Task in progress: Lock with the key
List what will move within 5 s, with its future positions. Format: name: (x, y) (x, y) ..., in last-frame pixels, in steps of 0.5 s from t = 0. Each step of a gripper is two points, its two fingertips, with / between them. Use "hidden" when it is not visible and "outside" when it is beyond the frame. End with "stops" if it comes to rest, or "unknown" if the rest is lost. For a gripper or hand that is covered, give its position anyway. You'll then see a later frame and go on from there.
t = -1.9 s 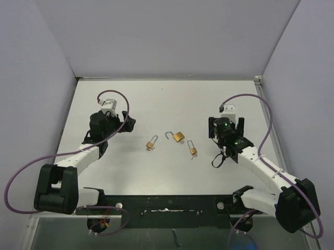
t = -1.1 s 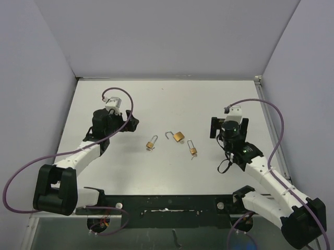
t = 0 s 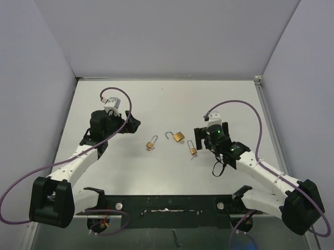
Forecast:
small brass long-shackle padlock with keys: (193, 149) (193, 149) (193, 149) (193, 149) (193, 149) (193, 149) (193, 149) hidden hidden hidden (184, 115)
robot's left gripper: (125, 121)/(140, 122) (127, 121)/(141, 122) (127, 122)/(141, 122) (126, 121)/(140, 122) (126, 122)/(140, 122) (125, 122)/(139, 123) (124, 122)/(138, 122) (123, 122)/(138, 122) (122, 121)/(137, 121) (122, 120)/(137, 120) (131, 116)/(144, 119)
robot's right gripper: (198, 140)/(216, 137) (189, 154)/(204, 148) (186, 153)/(198, 149) (190, 151)/(199, 149) (189, 152)/(197, 150) (189, 152)/(197, 150) (188, 153)/(194, 151) (188, 152)/(192, 151) (190, 144)/(195, 142) (181, 126)/(185, 124) (182, 122)/(185, 119)

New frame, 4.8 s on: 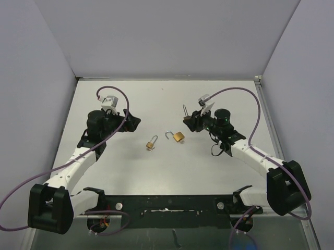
small brass long-shackle padlock with keys: (186, 114) (180, 117) (174, 124) (168, 133) (168, 134) (168, 134) (167, 136) (166, 137) stops
robot's left gripper: (126, 118)/(140, 119) (142, 115)/(152, 122) (154, 119)/(155, 125) (158, 117)/(161, 124) (159, 125)/(160, 134) (160, 127)/(160, 136) (160, 124)/(160, 132) (159, 126)/(160, 132) (161, 132)/(161, 134) (162, 126)/(162, 127) (158, 119)/(161, 125)
robot's right gripper: (184, 120)/(187, 118) (182, 123)/(183, 120) (180, 130)/(179, 126) (170, 141)/(170, 136) (171, 142)/(171, 137) (171, 142)/(170, 137) (170, 145)/(169, 140) (169, 145)/(168, 140) (168, 145)/(168, 140) (163, 147)/(163, 142) (164, 143)/(166, 137)

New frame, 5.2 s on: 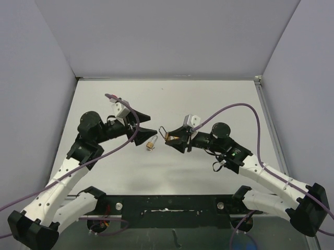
small brass long-shackle padlock with keys: (165, 134) (165, 134) (165, 134) (166, 134) (166, 134) (166, 134) (166, 134) (166, 132) (165, 129) stops
robot's left gripper: (151, 118)/(157, 130) (152, 115)/(157, 128) (158, 122)/(160, 131) (160, 124)/(161, 130) (162, 127)/(162, 130) (162, 130)/(162, 130) (162, 129)/(162, 129) (162, 125)/(162, 125) stops
robot's right gripper: (165, 141)/(167, 136) (166, 141)/(168, 136) (167, 141)/(168, 136) (166, 142)/(168, 136) (166, 141)/(168, 136) (166, 142)/(168, 136) (166, 142)/(168, 136) (164, 148)/(171, 129) (180, 130)/(190, 114) (170, 134)/(170, 134) (168, 138)/(171, 128)

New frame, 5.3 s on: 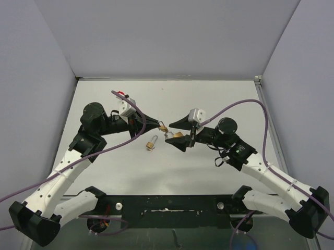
small brass long-shackle padlock with keys: (163, 128) (164, 130) stops
robot's left gripper: (160, 124)/(160, 124) (160, 124)/(160, 124) (160, 125)/(160, 125) (160, 125)/(160, 125) (161, 126)/(161, 126) (161, 131)/(161, 131) (161, 130)/(161, 130) (161, 127)/(161, 127) stops
robot's right gripper: (165, 140)/(168, 128) (159, 138)/(161, 130) (159, 138)/(162, 128) (159, 136)/(161, 130) (157, 140)/(162, 124) (158, 142)/(161, 130) (159, 142)/(161, 133) (159, 137)/(160, 135) stops

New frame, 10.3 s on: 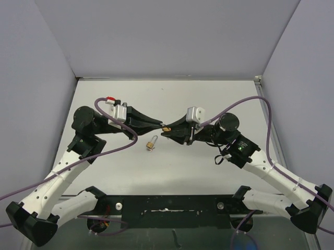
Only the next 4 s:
small brass long-shackle padlock with keys: (165, 129) (168, 129) (167, 127) (166, 127) (164, 125) (165, 127) (166, 125) (167, 123) (167, 122)
robot's left gripper: (164, 125)/(164, 125) (168, 126)/(168, 126) (167, 121)/(167, 121) (165, 120)/(165, 120) (163, 118)/(163, 118) (164, 120)/(164, 120) (165, 119)/(165, 119) (165, 115)/(165, 115) (165, 113)/(165, 113)
robot's right gripper: (161, 133)/(161, 130) (161, 133)/(161, 130) (162, 131)/(163, 127) (163, 137)/(172, 114) (168, 140)/(177, 125) (165, 135)/(172, 125) (166, 131)/(168, 126) (167, 128)/(167, 128) (167, 128)/(167, 128)

